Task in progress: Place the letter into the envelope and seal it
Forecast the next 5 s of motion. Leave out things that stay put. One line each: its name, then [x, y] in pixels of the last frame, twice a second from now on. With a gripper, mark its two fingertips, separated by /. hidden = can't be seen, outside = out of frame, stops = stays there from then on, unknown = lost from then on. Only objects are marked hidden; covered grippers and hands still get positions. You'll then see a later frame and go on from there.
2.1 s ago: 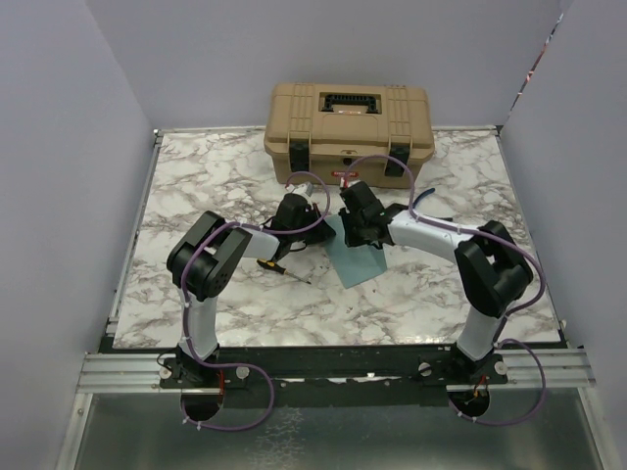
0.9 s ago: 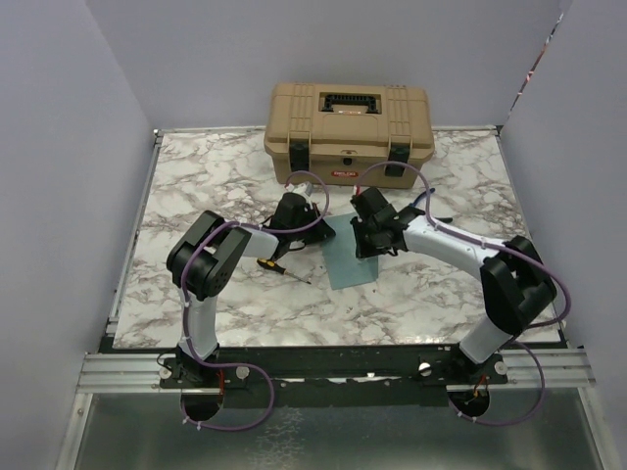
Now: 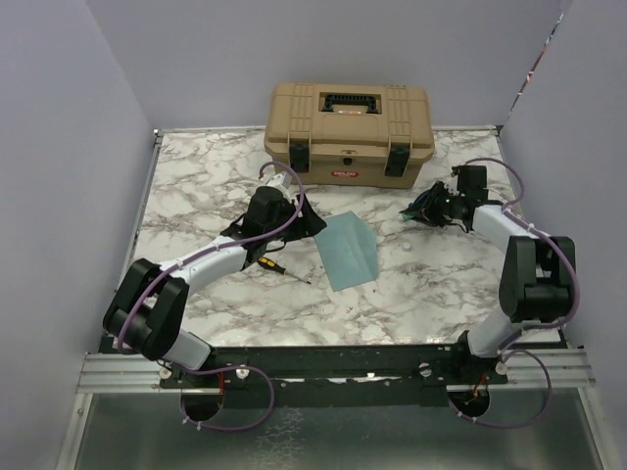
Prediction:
robot's left gripper: [308, 227]/[326, 224] [308, 230]/[326, 226] [314, 233]/[330, 229] [327, 228]/[329, 228] [328, 240]/[328, 240] [334, 249]/[334, 249] [337, 250]/[337, 250] [343, 249]/[343, 249] [361, 228]/[361, 228] [353, 239]/[353, 239] [339, 241]/[339, 241]
robot's right gripper: [406, 213]/[410, 216] [406, 221]/[408, 225] [408, 222]/[417, 233] [418, 221]/[420, 223] [393, 232]/[394, 233] [378, 241]/[379, 242] [369, 251]/[371, 251] [367, 251]/[368, 252] [367, 251]/[369, 251] [372, 253]/[374, 252] [362, 246]/[365, 245]

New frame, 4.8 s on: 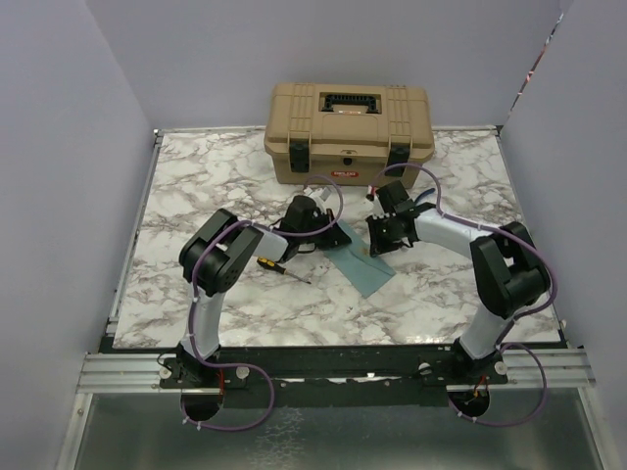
teal envelope: [358, 258] [342, 257] stops
robot's left gripper: [349, 239]/[349, 239] [331, 239]/[331, 239] [331, 239]/[331, 239] [331, 239]/[331, 239] [330, 238]/[330, 238] [329, 238]/[329, 238] [329, 238]/[329, 238] [329, 238]/[329, 238] [328, 240]/[328, 240] [331, 217]/[331, 217] [323, 232]/[323, 232]
robot's right gripper: [371, 253]/[374, 252] [346, 240]/[350, 238] [340, 236]/[342, 235] [336, 241]/[337, 240] [336, 246]/[338, 245] [337, 253]/[340, 251] [341, 256]/[343, 255] [344, 259]/[347, 258] [356, 266]/[360, 266] [338, 234]/[341, 233] [332, 232]/[335, 231]

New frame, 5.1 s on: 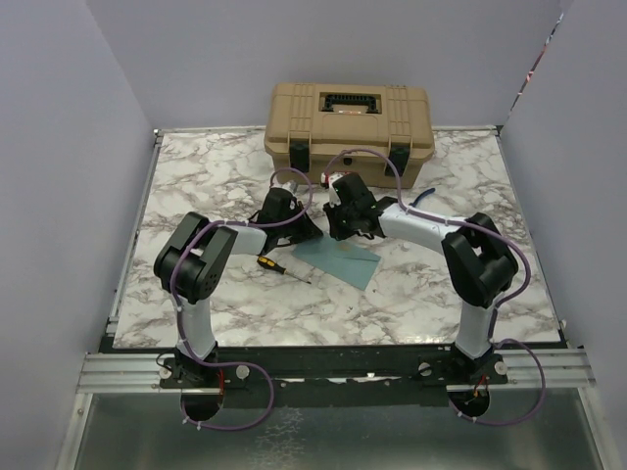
robot's left gripper: [322, 232]/[322, 232] [324, 231]/[324, 231] [323, 231]/[323, 231] [324, 231]/[324, 231] [324, 231]/[324, 231] [324, 231]/[324, 231] [324, 230]/[324, 230] [324, 230]/[324, 230] [324, 229]/[324, 229] [327, 210]/[335, 207] [273, 193]/[302, 190]
robot's right gripper: [331, 234]/[334, 233] [330, 241]/[333, 239] [333, 247]/[336, 245] [336, 252]/[339, 250] [336, 256]/[343, 253] [339, 257]/[344, 255] [346, 262]/[349, 261] [350, 264]/[352, 264] [361, 275]/[362, 274] [365, 232]/[380, 231] [406, 223]/[431, 231]

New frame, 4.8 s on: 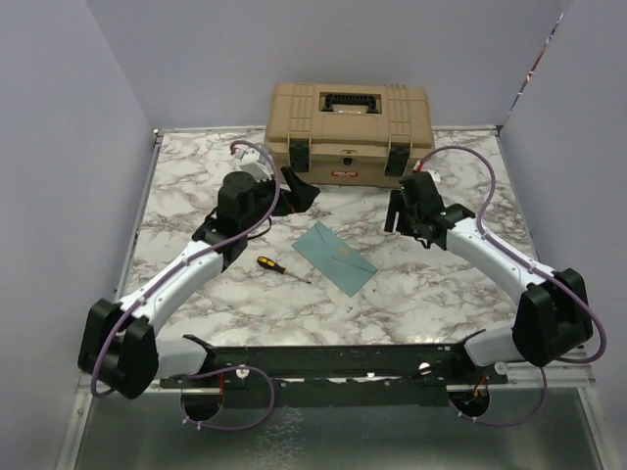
green and white glue stick: hidden [415, 225] [415, 225] [414, 229] [414, 236] [410, 216] [371, 206] [360, 198] [358, 199] [358, 202] [354, 205]
robot's left gripper: [292, 192]/[318, 189] [267, 202]/[297, 198] [273, 207]/[302, 204] [273, 207]/[302, 204] [273, 207]/[302, 204] [288, 211]/[314, 208] [335, 209]/[355, 212] [348, 206]/[362, 205] [357, 207]/[364, 206] [363, 213]/[364, 213] [356, 219]/[357, 220]
robot's right gripper: [390, 223]/[417, 228] [409, 217]/[428, 226] [415, 215]/[429, 223] [416, 224]/[429, 231] [420, 227]/[424, 230] [413, 206]/[418, 209] [369, 192]/[373, 194] [357, 190]/[359, 191] [354, 192]/[356, 193] [353, 191]/[362, 195] [351, 186]/[366, 190]

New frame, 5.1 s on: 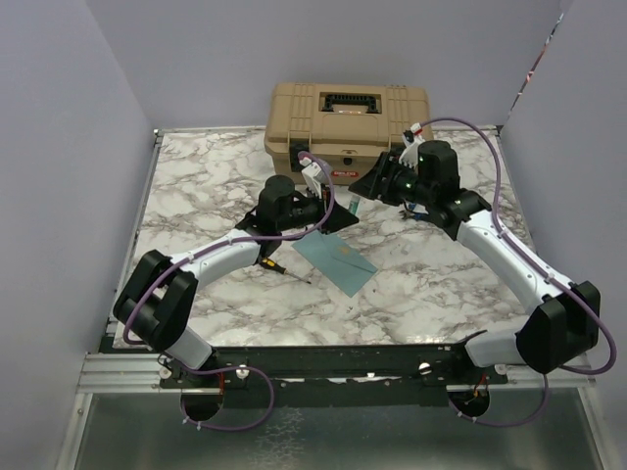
green and white glue stick: [354, 206] [355, 206] [353, 224] [350, 199] [348, 195] [350, 200] [353, 207] hidden [355, 213] [355, 224] [355, 235]
robot's left gripper: [357, 218]/[358, 218] [359, 214]/[360, 215] [358, 232]/[358, 234] [355, 207]/[356, 208] [352, 202]/[353, 202] [356, 208]/[357, 209] [360, 222]/[360, 223] [363, 239]/[363, 240] [359, 217]/[359, 219] [358, 214]/[359, 215] [360, 233]/[361, 235]
robot's right gripper: [350, 187]/[365, 191] [353, 195]/[354, 195] [350, 214]/[349, 212] [344, 181]/[363, 179] [348, 179]/[355, 179] [345, 182]/[352, 182] [349, 197]/[349, 197] [349, 230]/[348, 225] [348, 191]/[364, 185] [348, 191]/[351, 190] [349, 214]/[349, 210]

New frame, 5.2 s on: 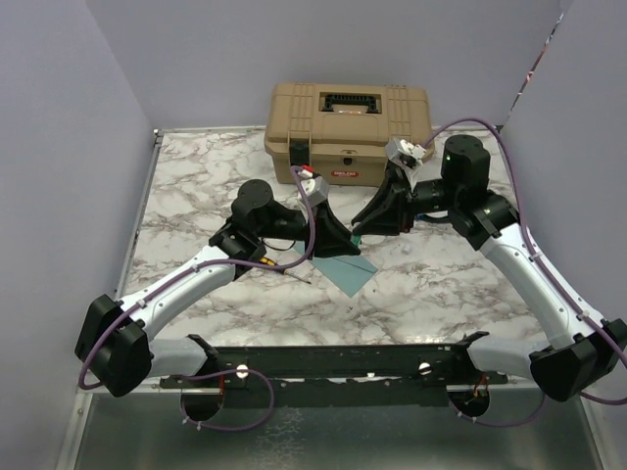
green and white glue stick: [356, 239] [353, 208] [352, 201] [354, 214] hidden hidden [348, 217] [343, 207] [338, 197] stops
robot's left gripper: [361, 246]/[361, 248] [360, 214]/[361, 215] [357, 207]/[359, 208] [358, 210]/[359, 211] [363, 240]/[363, 242] [362, 221]/[362, 223] [354, 210]/[358, 216] [354, 211]/[355, 212] [343, 195]/[344, 195] [345, 193]/[346, 192] [341, 196]/[349, 192]
robot's right gripper: [352, 229]/[351, 224] [343, 183]/[357, 179] [343, 184]/[354, 182] [347, 188]/[348, 187] [350, 221]/[350, 219] [347, 201]/[347, 198] [343, 203]/[344, 201] [341, 198]/[355, 185] [346, 213]/[365, 201] [338, 209]/[353, 200] [338, 205]/[339, 204]

